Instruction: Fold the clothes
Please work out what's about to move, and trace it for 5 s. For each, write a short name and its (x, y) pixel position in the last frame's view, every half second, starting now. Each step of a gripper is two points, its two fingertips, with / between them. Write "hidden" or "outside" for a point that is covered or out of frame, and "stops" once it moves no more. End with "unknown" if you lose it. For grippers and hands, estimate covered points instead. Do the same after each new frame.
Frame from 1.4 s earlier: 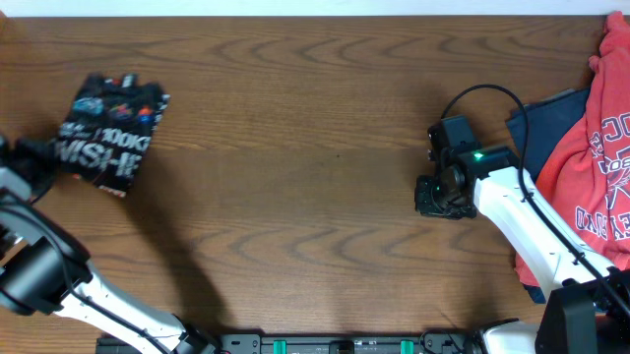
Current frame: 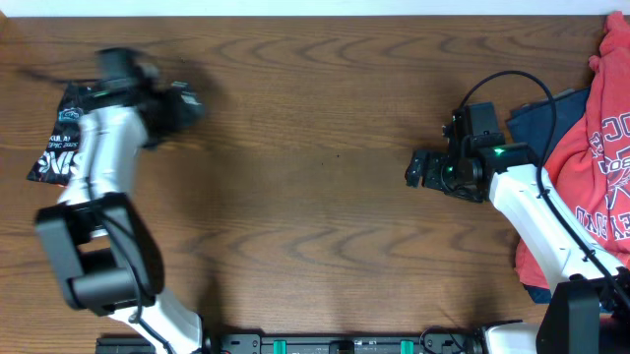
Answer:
robot's left gripper: (172, 133)/(207, 109) (203, 218)/(250, 205) (191, 201)/(244, 193) (175, 214)/(232, 212) (174, 215)/(231, 212) (174, 215)/(231, 213) (175, 215)/(231, 213) (175, 215)/(231, 213) (175, 215)/(231, 213) (175, 215)/(231, 213) (155, 240)/(208, 228)
robot's right gripper: (408, 173)/(452, 185) (411, 199)/(456, 206) (432, 185)/(482, 191) (474, 203)/(531, 213) (474, 221)/(531, 232) (485, 198)/(545, 202) (469, 193)/(528, 191) (460, 198)/(516, 195) stops

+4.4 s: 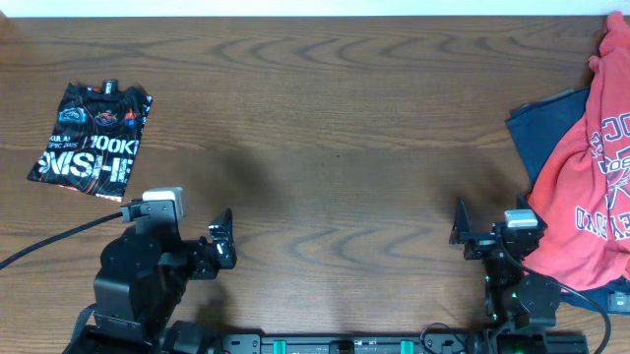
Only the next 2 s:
robot's left gripper: (175, 215)/(231, 213) (153, 236)/(208, 225) (163, 220)/(212, 210) (164, 204)/(214, 196) (165, 203)/(215, 196)

